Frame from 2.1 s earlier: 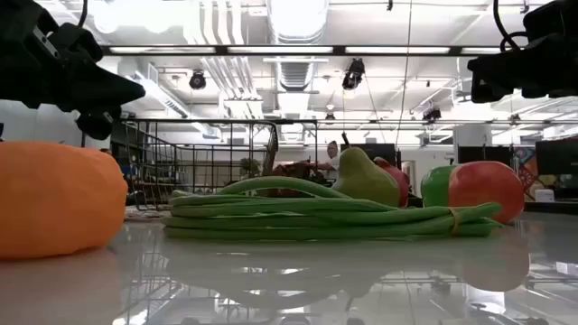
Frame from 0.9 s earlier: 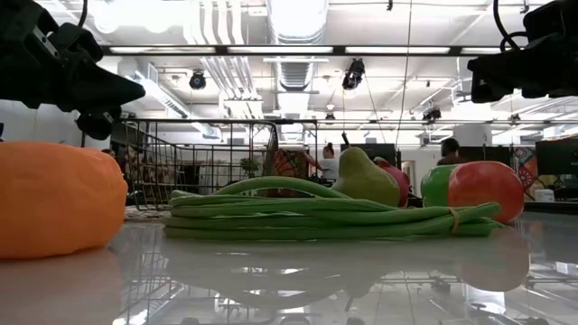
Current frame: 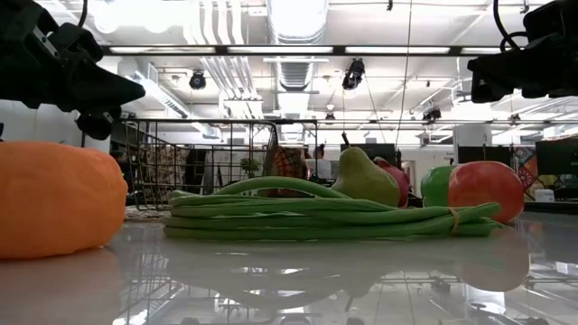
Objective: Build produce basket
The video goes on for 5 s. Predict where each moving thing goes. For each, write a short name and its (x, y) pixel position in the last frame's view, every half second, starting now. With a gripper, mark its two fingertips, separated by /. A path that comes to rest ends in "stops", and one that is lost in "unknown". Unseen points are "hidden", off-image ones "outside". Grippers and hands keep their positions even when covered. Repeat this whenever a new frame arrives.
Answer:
robot's left gripper: (144, 103)/(143, 102) (145, 102)/(145, 102) outside outside outside outside outside (371, 72)/(371, 71) (365, 122)/(381, 105) (349, 183)/(365, 177) (349, 188)/(350, 188)
robot's right gripper: (479, 77)/(475, 78) (479, 77)/(475, 78) (463, 84)/(460, 86) (448, 77)/(447, 78) (467, 21)/(464, 24) (486, 5)/(482, 8) (483, 6)/(479, 9) (482, 12)/(478, 15) (481, 22)/(477, 25) (480, 28)/(476, 31) (480, 30)/(476, 33)

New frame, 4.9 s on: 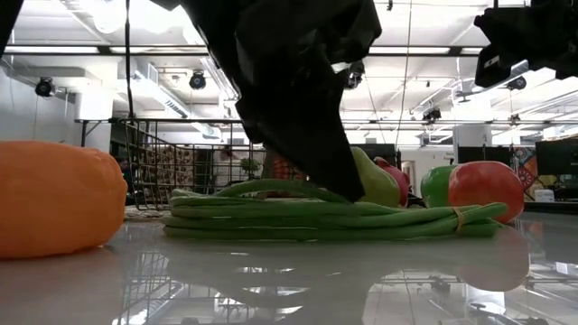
bundle of long green beans: (328, 217) (331, 218) (330, 217) (329, 212) (333, 201) (335, 202) (335, 207) (336, 212) (335, 201) (333, 190) (332, 190)
robot's left gripper: (350, 186)/(352, 186) (353, 181)/(359, 180) (336, 201)/(349, 197) (329, 210)/(330, 210) (345, 169)/(346, 169) (331, 184)/(342, 189) (338, 189)/(358, 191) (345, 211)/(364, 221) (352, 231)/(356, 233) (361, 163)/(362, 163) (348, 167)/(356, 167)
robot's right gripper: (480, 30)/(476, 32) (480, 33)/(476, 35) (480, 34)/(476, 37) (480, 34)/(476, 37) (480, 38)/(476, 40) (480, 39)/(476, 41) (480, 42)/(476, 45) stops

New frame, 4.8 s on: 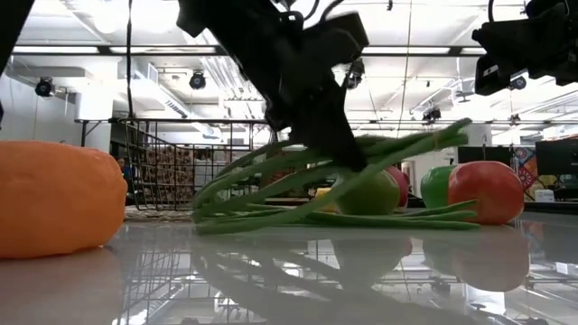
bundle of long green beans: (332, 183) (331, 199) (330, 212) (330, 213) (330, 214) (330, 214) (329, 214) (328, 213) (326, 212) (319, 207) (299, 166)
robot's left gripper: (354, 164)/(356, 164) (335, 189)/(352, 194) (333, 193)/(352, 196) (327, 209)/(340, 209) (345, 177)/(346, 176) (345, 171)/(355, 164) (352, 143)/(384, 130) (337, 192)/(367, 209) (330, 220)/(354, 235) (336, 233)/(340, 236) (345, 93)/(345, 93)
robot's right gripper: (480, 44)/(476, 47) (480, 45)/(476, 47) (480, 47)/(476, 50) (480, 47)/(476, 50) (480, 48)/(476, 50) (480, 47)/(476, 50) (480, 48)/(476, 50) (480, 54)/(476, 56) stops

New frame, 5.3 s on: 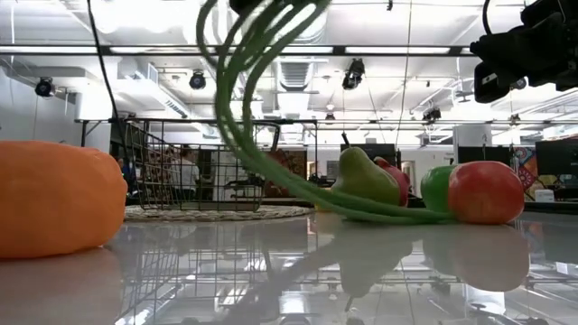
bundle of long green beans: (285, 114) (264, 65) (256, 64) (248, 64) (236, 69) (211, 95) (204, 103) (206, 119) (208, 136) (210, 151) (208, 158)
robot's left gripper: outside outside outside outside outside (212, 32)/(213, 33) (240, 19)/(240, 19) (240, 7)/(241, 6) (242, 58)/(243, 58) (234, 110)/(234, 110) (224, 137)/(224, 138)

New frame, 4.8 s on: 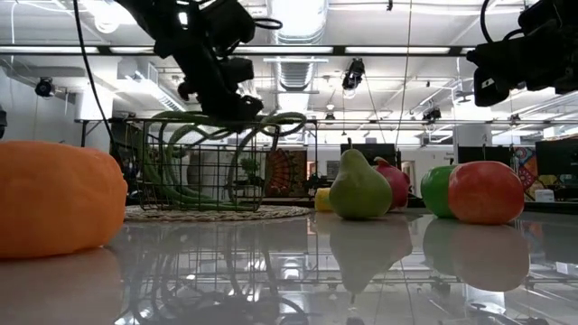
robot's left gripper: (238, 130)/(239, 130) (217, 148)/(218, 148) (203, 133)/(218, 133) (253, 71)/(268, 58) outside outside (228, 16)/(222, 18) (210, 9)/(205, 9) outside outside outside
robot's right gripper: (477, 66)/(473, 68) (476, 65)/(473, 67) (476, 65)/(473, 67) (476, 65)/(473, 67) (477, 63)/(473, 66) (469, 31)/(465, 34) (441, 29)/(440, 32) (396, 26)/(395, 28) (370, 91)/(369, 98) (355, 147)/(355, 148) (342, 168)/(342, 170)

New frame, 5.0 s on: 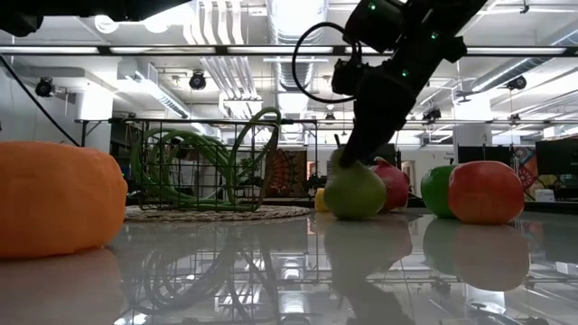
green pear: (353, 186) (346, 148) (283, 105) (225, 104) (209, 142) (199, 171) (200, 179) stops
robot's left gripper: outside outside outside outside outside outside outside outside (201, 2)/(208, 2) (216, 13)/(222, 6) outside
robot's right gripper: (342, 168)/(342, 170) (335, 124)/(335, 128) (278, 54)/(281, 59) (221, 87)/(227, 91) (198, 133)/(205, 136) (199, 149)/(210, 152) (207, 136)/(218, 139) (261, 78)/(265, 83) (313, 39)/(311, 49) (351, 38)/(344, 45) (374, 17)/(367, 20)

